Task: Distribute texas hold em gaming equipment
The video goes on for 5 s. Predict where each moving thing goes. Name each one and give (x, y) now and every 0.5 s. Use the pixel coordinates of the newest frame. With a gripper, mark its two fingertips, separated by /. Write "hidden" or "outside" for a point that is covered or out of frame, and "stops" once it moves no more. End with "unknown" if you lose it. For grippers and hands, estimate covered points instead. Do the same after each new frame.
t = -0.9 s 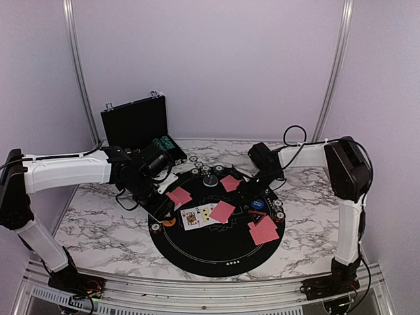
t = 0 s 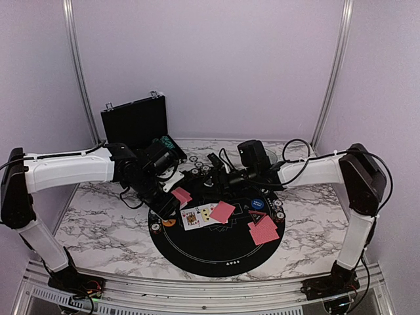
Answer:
red-backed playing card: (174, 201) (176, 200) (176, 200) (176, 200) (178, 199) (182, 197) (184, 196) (192, 196) (209, 198) (220, 201) (226, 205)
right gripper: (202, 191)/(201, 181) (184, 205)/(182, 194) (183, 207)/(180, 199) (182, 201)/(180, 198) (183, 199)/(181, 196) (188, 199)/(186, 196) (192, 197)/(190, 194) (200, 196)/(198, 193) (217, 196)/(216, 193) (228, 197)/(227, 194) (233, 200)/(232, 197)

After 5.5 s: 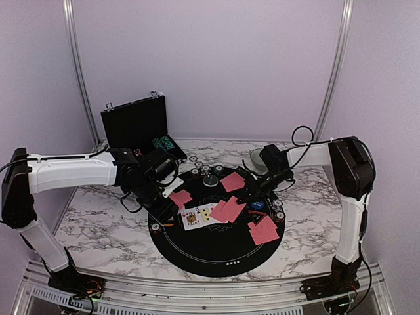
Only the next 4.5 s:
deck of red-backed cards: (171, 209) (171, 209) (172, 209) (180, 217) (198, 232) (212, 243) stops
left gripper: (165, 224)/(180, 207) (165, 224)/(180, 207) (165, 224)/(181, 207) (174, 232)/(189, 215) (195, 245)/(211, 229) (211, 254)/(229, 240) (214, 248)/(230, 235) (198, 205)/(210, 194) (156, 164)/(162, 153) (141, 155)/(145, 144)
right gripper: (238, 203)/(237, 200) (242, 198)/(239, 190) (239, 188)/(234, 187) (247, 176)/(238, 173) (254, 169)/(243, 162) (260, 164)/(248, 155) (263, 161)/(250, 151) (270, 154)/(258, 141) (279, 152)/(270, 137) (284, 153)/(277, 136)

